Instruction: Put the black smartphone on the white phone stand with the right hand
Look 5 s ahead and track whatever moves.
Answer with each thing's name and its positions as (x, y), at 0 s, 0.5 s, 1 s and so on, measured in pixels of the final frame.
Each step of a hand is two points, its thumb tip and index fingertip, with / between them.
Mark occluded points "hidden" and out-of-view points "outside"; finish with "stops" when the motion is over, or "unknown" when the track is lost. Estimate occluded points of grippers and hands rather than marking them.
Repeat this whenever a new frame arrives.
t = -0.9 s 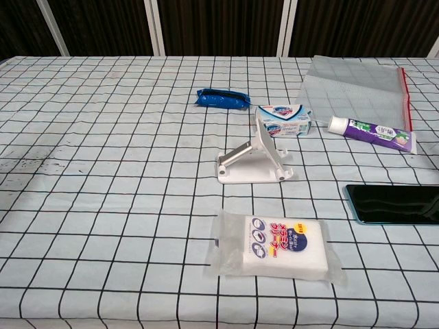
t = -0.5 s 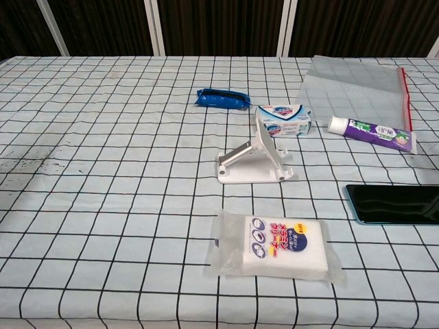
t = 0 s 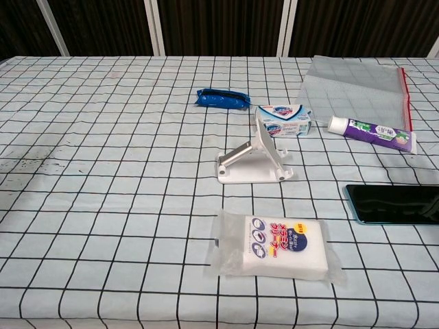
black smartphone: (405, 204) (405, 204) (405, 204) (405, 204) (405, 204) (405, 202) (406, 193) (401, 162) (363, 110) (313, 84) (286, 101)
right robot hand: outside (423, 220)/(394, 160) (414, 226)/(387, 169) (406, 230)/(382, 177) (400, 228)/(382, 183) (400, 226)/(383, 183) (403, 215)/(386, 172) (399, 185)/(385, 142) (359, 123)/(353, 91) (311, 95)/(309, 69) (283, 110)/(282, 84)

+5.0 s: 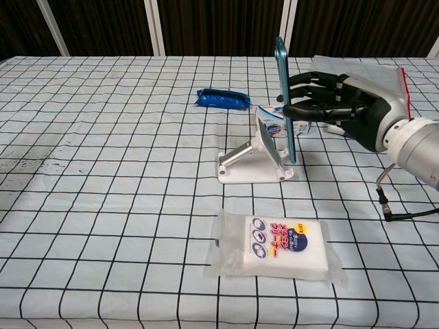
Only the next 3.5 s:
black smartphone: (286, 101) (281, 104) (278, 110) (279, 116) (278, 122) (275, 125) (267, 127) (266, 127)
right robot hand: (283, 110)/(282, 84) (276, 112)/(278, 87) (274, 117)/(275, 94) (275, 123)/(276, 99) (274, 131)/(275, 106) (273, 139)/(277, 106) (276, 150)/(290, 98) (293, 166)/(299, 106)

